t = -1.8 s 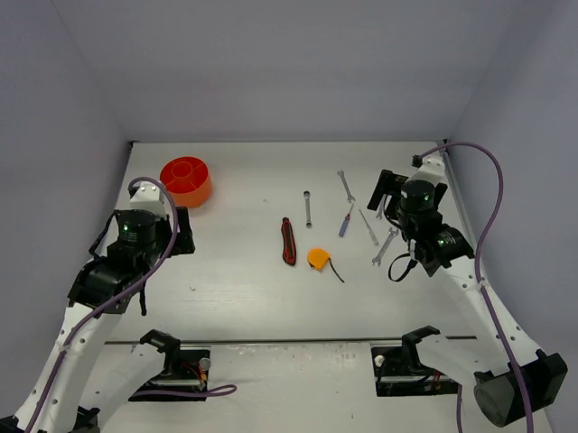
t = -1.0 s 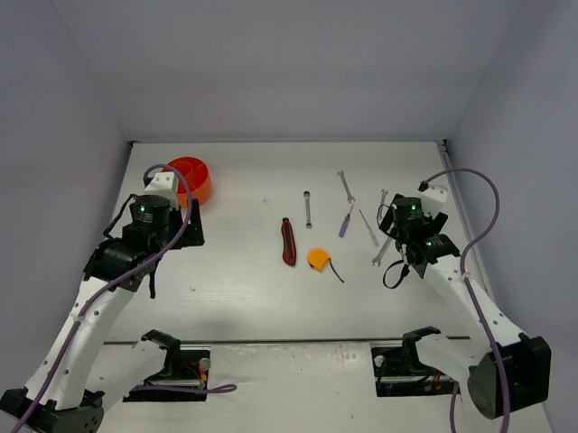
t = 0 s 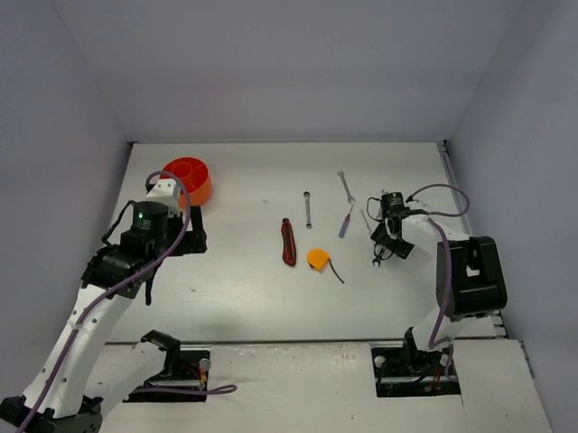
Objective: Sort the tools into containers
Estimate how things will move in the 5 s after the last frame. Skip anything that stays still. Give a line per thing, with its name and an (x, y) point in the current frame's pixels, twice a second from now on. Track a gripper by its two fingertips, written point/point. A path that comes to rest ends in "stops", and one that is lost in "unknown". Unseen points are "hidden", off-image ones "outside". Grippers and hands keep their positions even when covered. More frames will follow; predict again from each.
large open-end wrench: (385, 247) (384, 247) (381, 251) (374, 255) (355, 251) (322, 239) (295, 229) (293, 228) (280, 224) (209, 190) (153, 158)
robot's left gripper: (168, 236)/(204, 234) (167, 239)/(203, 238) (170, 240)/(206, 240) (185, 240)/(219, 240) (210, 229)/(240, 226) (247, 211)/(271, 205) (269, 206)/(290, 199) (283, 209)/(292, 205) (276, 205)/(279, 204) (164, 159)/(167, 157) (143, 142)/(146, 140)
robot's right gripper: (382, 243)/(398, 253) (385, 242)/(393, 248) (385, 245)/(389, 247) (371, 254)/(376, 254) (347, 244)/(351, 243) (300, 222)/(304, 220) (289, 223)/(293, 220) (286, 223)/(290, 221) (277, 226)/(296, 212) (303, 224)/(329, 210) (310, 233)/(336, 221)

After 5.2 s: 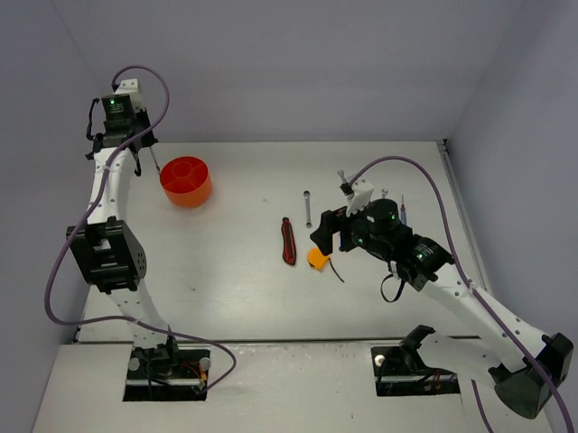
large open-end wrench: (151, 152) (160, 157) (166, 165) stops
medium open-end wrench: (346, 186) (346, 186) (346, 186) (346, 186) (346, 186) (346, 186) (346, 186) (345, 186) (342, 194) (337, 220) (331, 238)
blue-handled screwdriver: (346, 221) (346, 221) hidden hidden hidden (346, 221) (346, 221) (346, 221) (345, 225) (340, 245) (336, 265)
robot's left gripper: (149, 137)/(152, 137) (161, 145)/(164, 145) (167, 158)/(170, 158) (166, 160)/(174, 160) (147, 151)/(171, 149) (121, 170)/(152, 159) (161, 237)/(192, 231) (164, 242)/(194, 237) (166, 242)/(196, 237) (175, 230)/(205, 227) (181, 230)/(211, 228)
robot's right gripper: (312, 235)/(338, 223) (312, 237)/(338, 227) (313, 242)/(338, 232) (313, 242)/(339, 233) (328, 225)/(357, 220) (345, 189)/(368, 188) (338, 184)/(352, 182) (337, 188)/(348, 186) (341, 190)/(344, 190) (332, 234)/(335, 233) (328, 240)/(336, 238)

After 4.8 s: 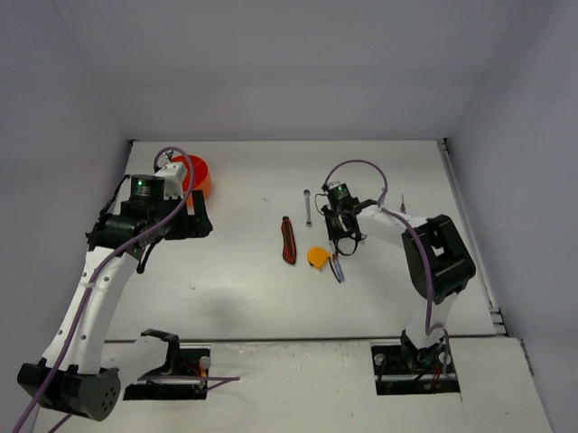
medium open-end wrench: (331, 238) (331, 238) (330, 234) (332, 210) (312, 199) (302, 197) (300, 202) (278, 198) (205, 167) (160, 152) (162, 158)
robot's left gripper: (180, 230)/(210, 228) (182, 230)/(211, 228) (186, 229)/(215, 228) (205, 208)/(231, 203) (251, 188)/(275, 186) (270, 183)/(293, 181) (287, 180)/(299, 179) (292, 180)/(295, 180) (197, 143)/(200, 143) (166, 135)/(169, 135) (162, 137)/(165, 137)
robot's right gripper: (331, 239)/(335, 238) (327, 240)/(335, 238) (330, 234)/(333, 234) (333, 213)/(337, 211) (308, 194)/(311, 192) (298, 196)/(301, 194) (296, 199)/(299, 198) (292, 201)/(303, 195) (319, 216)/(339, 206) (323, 217)/(344, 209) (322, 209)/(343, 203)

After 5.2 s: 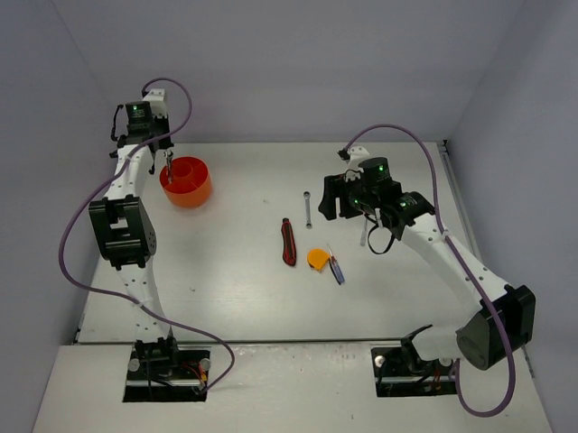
small open-end wrench: hidden hidden hidden (382, 204) (382, 204) (382, 204) (378, 203) (346, 197) (291, 194) (275, 198) (255, 190)
robot's left gripper: (168, 139)/(170, 139) (168, 151)/(175, 150) (143, 135)/(169, 128) (161, 191)/(191, 183) (167, 221)/(198, 216) (170, 223)/(200, 218) (186, 222)/(216, 221) (212, 201)/(240, 199) (245, 181)/(269, 174) (259, 180)/(276, 173) (267, 179)/(270, 178)
robot's right gripper: (320, 207)/(341, 202) (329, 202)/(352, 198) (365, 184)/(384, 187) (379, 198)/(394, 202) (378, 202)/(386, 204) (380, 203)/(386, 204) (379, 203)/(382, 204) (347, 181)/(350, 181) (283, 197)/(286, 196) (271, 196)/(274, 195) (269, 196)/(271, 195)

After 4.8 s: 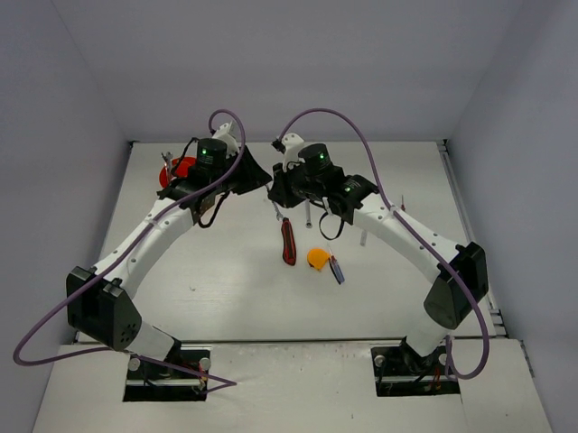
small open-end wrench: (272, 198) (220, 175) (177, 158) (165, 160) (167, 167) (168, 169) (168, 169) (168, 169) (168, 169) (168, 169) hidden
robot's left gripper: (267, 180)/(272, 177) (254, 174)/(256, 173) (165, 138)/(168, 138) (160, 145)/(163, 145) (163, 161)/(171, 160) (144, 139)/(171, 130) (208, 202)/(237, 196) (204, 214)/(232, 207) (204, 216)/(232, 210) (203, 216)/(232, 210) (212, 202)/(240, 197)
robot's right gripper: (269, 196)/(272, 194) (262, 202)/(283, 190) (301, 202)/(324, 194) (306, 210)/(329, 203) (309, 210)/(333, 204) (319, 209)/(343, 206) (314, 208)/(332, 207) (305, 213)/(320, 212) (306, 211)/(316, 210) (310, 209)/(313, 209) (307, 205)/(310, 204)

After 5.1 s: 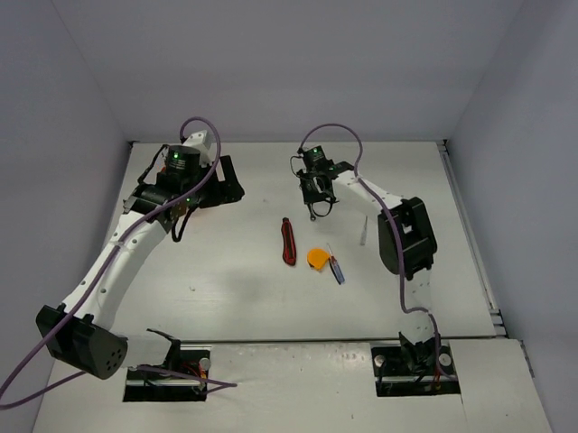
ring wrench: (308, 201) (294, 185) (290, 187) (287, 187) (284, 187) (255, 172) (203, 148) (186, 141) (174, 135) (175, 143) (177, 159)
robot's left gripper: (213, 196)/(242, 191) (242, 182)/(267, 174) (261, 172)/(282, 164) (269, 168)/(282, 164) (279, 163)/(281, 162) (253, 153)/(256, 152) (190, 126)/(193, 125) (166, 124)/(169, 123) (163, 114)/(166, 113) (168, 127)/(172, 126) (177, 133)/(180, 133)
robot's right gripper: (305, 202)/(309, 201) (293, 181)/(296, 180) (287, 189)/(290, 187) (284, 188)/(287, 186) (282, 188)/(285, 186) (276, 191)/(296, 181) (298, 194)/(320, 185) (312, 200)/(335, 193) (314, 202)/(337, 196) (315, 207)/(337, 202) (317, 210)/(339, 206)

